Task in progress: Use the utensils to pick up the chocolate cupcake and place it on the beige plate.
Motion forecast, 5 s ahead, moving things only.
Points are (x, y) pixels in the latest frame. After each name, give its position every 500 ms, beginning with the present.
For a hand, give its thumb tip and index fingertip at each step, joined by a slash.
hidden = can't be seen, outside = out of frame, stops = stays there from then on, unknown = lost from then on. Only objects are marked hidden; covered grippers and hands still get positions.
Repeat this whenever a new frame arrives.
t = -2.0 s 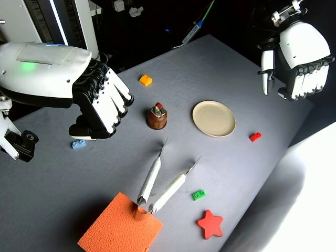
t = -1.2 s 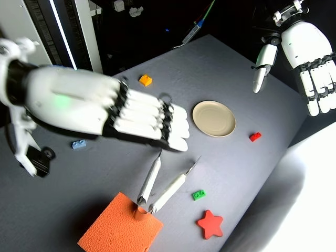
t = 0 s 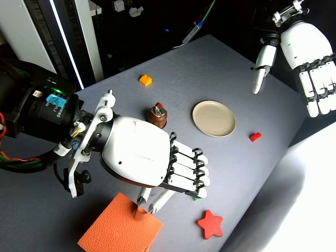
left robot hand: (156, 135)/(206, 160) (154, 141)/(204, 163) (152, 147)/(200, 167) (150, 154)/(196, 170) (150, 159)/(195, 175) (150, 164)/(193, 179) (150, 166)/(190, 181) (150, 166)/(187, 181) (151, 167)/(184, 180) (151, 166)/(182, 179) (150, 166)/(179, 178)

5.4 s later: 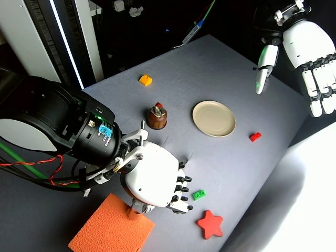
white-handled metal tongs: (158, 181) (158, 180) (158, 179) (158, 178) (158, 178) (158, 178) (156, 177) (152, 175) (152, 175) (152, 176) (153, 162)
left robot hand: (150, 165)/(177, 177) (150, 165)/(176, 177) (150, 163)/(175, 175) (150, 162)/(174, 174) (150, 162)/(174, 173) (150, 162)/(173, 173) (148, 161)/(171, 171) (144, 158)/(167, 168) (144, 157)/(165, 167) (144, 157)/(166, 167) (144, 146)/(166, 152)

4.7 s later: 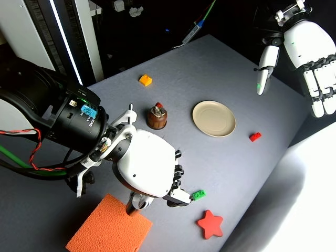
white-handled metal tongs: (152, 176) (153, 152) (154, 128) (150, 124) (148, 122) (149, 121) (150, 120) (152, 119) (153, 120) stops
left robot hand: (144, 157)/(166, 167) (144, 139)/(166, 141) (143, 121)/(167, 114) (138, 117)/(162, 112) (135, 115)/(159, 110) (136, 115)/(160, 110) (136, 115)/(162, 109) (138, 115)/(163, 109) (139, 116)/(164, 110) (139, 117)/(164, 111) (138, 119)/(163, 113)

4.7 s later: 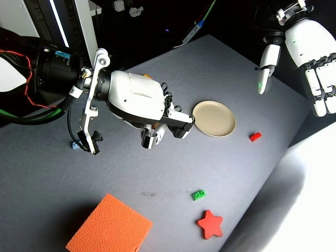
white-handled metal tongs: (153, 121) (151, 123) (150, 123) (149, 123) (149, 124) (149, 124) (148, 123) (147, 122) (151, 117) (183, 111) (214, 109)
left robot hand: (139, 117)/(164, 111) (137, 120)/(162, 114) (136, 122)/(160, 115) (135, 122)/(159, 116) (135, 122)/(158, 117) (135, 122)/(157, 117) (135, 121)/(156, 117) (135, 120)/(155, 116) (139, 115)/(160, 111) (171, 111)/(194, 105) (200, 109)/(225, 104)

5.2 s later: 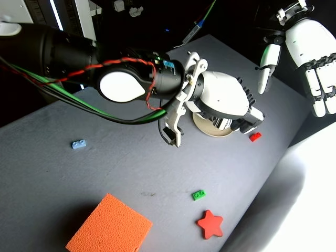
white-handled metal tongs: (220, 109) (216, 115) (213, 116) (212, 117) (211, 117) (212, 117) (213, 117) (214, 117) (217, 114) (223, 109) (181, 114)
left robot hand: (207, 109)/(232, 104) (203, 115)/(227, 111) (201, 116)/(224, 111) (199, 117)/(222, 112) (198, 117)/(222, 113) (198, 117)/(224, 112) (199, 117)/(226, 112) (200, 116)/(227, 111) (202, 114)/(230, 109) (208, 108)/(236, 103) (170, 108)/(200, 109)

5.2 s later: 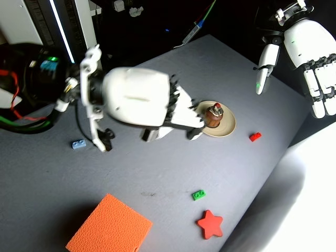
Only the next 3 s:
white-handled metal tongs: (165, 115) (156, 129) (153, 138) (154, 144) (156, 149) stops
left robot hand: (155, 108)/(185, 112) (146, 120)/(174, 128) (143, 129)/(171, 139) (141, 130)/(173, 142) (148, 123)/(186, 130) (129, 100)/(165, 116) (110, 95)/(119, 112)
right robot hand: (259, 93)/(320, 117) (260, 93)/(321, 116) (260, 93)/(320, 116) (259, 93)/(320, 117) (260, 93)/(320, 117) (261, 94)/(308, 117) (268, 94)/(293, 99)

